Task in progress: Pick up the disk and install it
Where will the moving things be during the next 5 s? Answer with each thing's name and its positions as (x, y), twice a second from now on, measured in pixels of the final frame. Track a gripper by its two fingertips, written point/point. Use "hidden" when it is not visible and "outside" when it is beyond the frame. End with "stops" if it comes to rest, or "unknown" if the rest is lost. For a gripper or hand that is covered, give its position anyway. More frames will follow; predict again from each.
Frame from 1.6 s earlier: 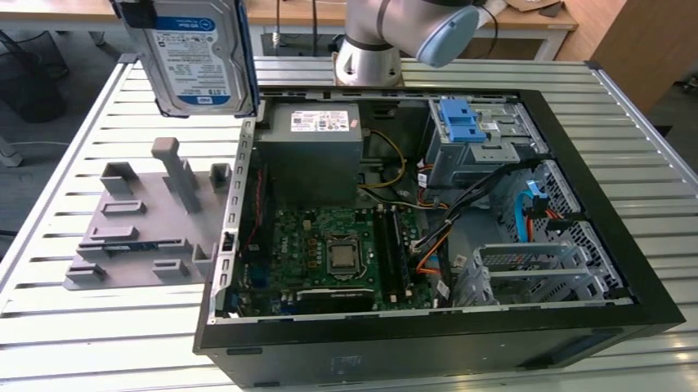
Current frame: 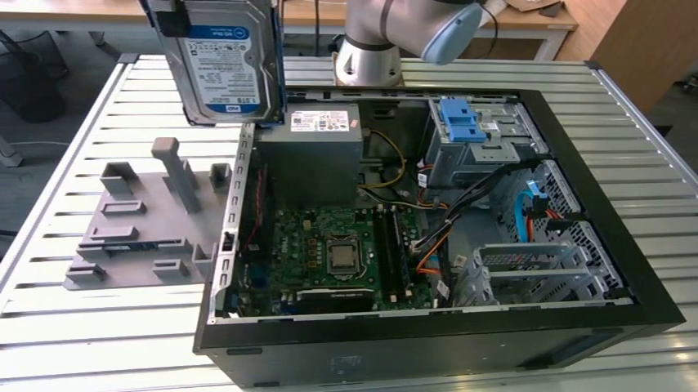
hard disk in blue caddy: (224, 57) (235, 59) (246, 62) (258, 65) (269, 68) (285, 70) (298, 72) (309, 74) (318, 76) (326, 76) (334, 77)
gripper: (185, 24)/(179, 39) (192, 27)/(186, 43) (201, 30)/(196, 46) (215, 33)/(210, 49) (231, 35)/(227, 51) (247, 37)/(243, 53) (262, 39)/(259, 56) (275, 41)/(273, 58) (282, 45)/(280, 62) (290, 46)/(288, 63) (296, 46)/(295, 64)

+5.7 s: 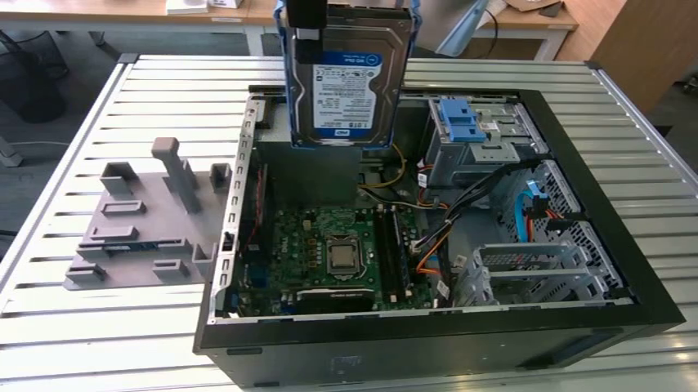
hard disk in blue caddy: (346, 77) (358, 77) (369, 77) (378, 78) (388, 79) (395, 80) (397, 81) (397, 81) (397, 83) (400, 91) (402, 95)
gripper: (309, 46)/(308, 64) (322, 47)/(322, 64) (333, 47)/(333, 64) (343, 47)/(344, 64) (352, 48)/(353, 65) (361, 49)/(362, 66) (361, 49)/(363, 66) (361, 49)/(363, 66) (362, 51)/(363, 68) (363, 57)/(364, 76) (366, 62)/(368, 81)

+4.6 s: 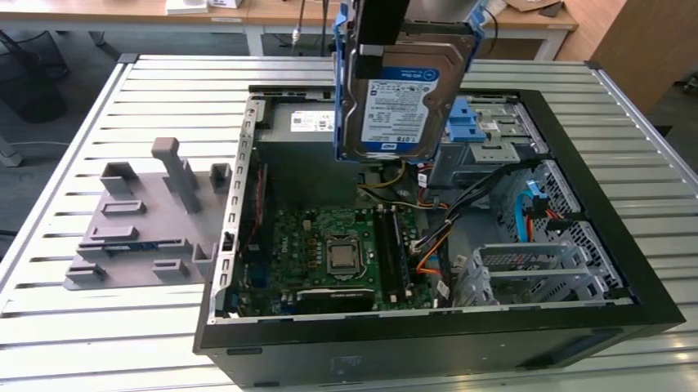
hard disk in blue caddy: (400, 93) (403, 96) (406, 102) (409, 112) (414, 118) (422, 123) (429, 128) (436, 133) (444, 144) (456, 152) (471, 157)
gripper: (363, 59)/(365, 77) (367, 63)/(369, 81) (368, 67)/(370, 86) (370, 77)/(372, 97) (371, 85)/(373, 106) (383, 87)/(386, 108) (394, 89)/(397, 110) (398, 97)/(402, 120) (402, 108)/(406, 131) (413, 116)/(417, 140) (430, 120)/(436, 144)

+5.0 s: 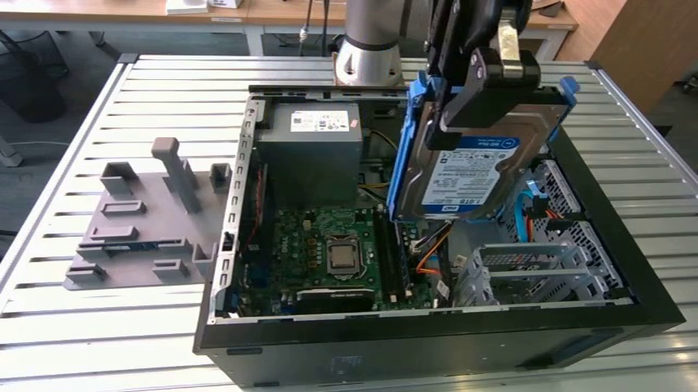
hard disk in blue caddy: (471, 157) (473, 160) (476, 163) (478, 166) (480, 169) (483, 172) (487, 177) (496, 181) (507, 184) (518, 188) (528, 192)
gripper: (430, 120)/(436, 144) (436, 127)/(442, 153) (439, 133)/(445, 159) (439, 133)/(446, 159) (439, 133)/(446, 159) (439, 134)/(446, 160) (441, 139)/(448, 165) (454, 144)/(462, 170) (469, 148)/(477, 175) (478, 153)/(488, 179) (488, 158)/(498, 185)

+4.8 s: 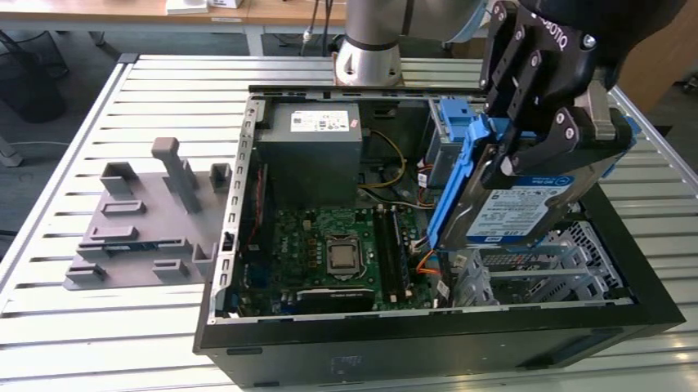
hard disk in blue caddy: (525, 191) (532, 194) (536, 196) (541, 198) (555, 200) (563, 201) (567, 201) (571, 203) (573, 204) (576, 206) (579, 207)
gripper: (484, 156)/(494, 182) (494, 160)/(504, 186) (495, 160)/(505, 187) (499, 163)/(509, 190) (515, 164)/(526, 191) (528, 165)/(540, 191) (528, 165)/(540, 191) (528, 165)/(540, 191) (528, 165)/(540, 192) (533, 168)/(546, 195) (539, 171)/(552, 197)

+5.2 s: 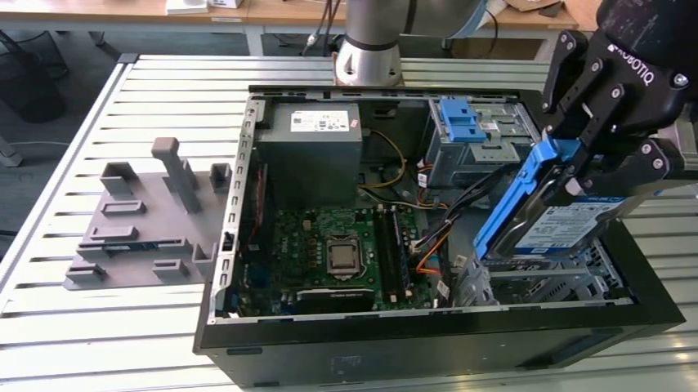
hard disk in blue caddy: (580, 208) (583, 210) (587, 213) (587, 215) (585, 217) (584, 218) (581, 221) (579, 223) (576, 225) (573, 227) (570, 229)
gripper: (542, 172)/(554, 199) (550, 174)/(562, 200) (551, 176)/(564, 202) (551, 178)/(564, 204) (550, 180)/(564, 206) (549, 182)/(563, 208) (548, 184)/(562, 210) (546, 187)/(560, 213) (545, 190)/(558, 216) (543, 193)/(556, 219) (541, 196)/(554, 222)

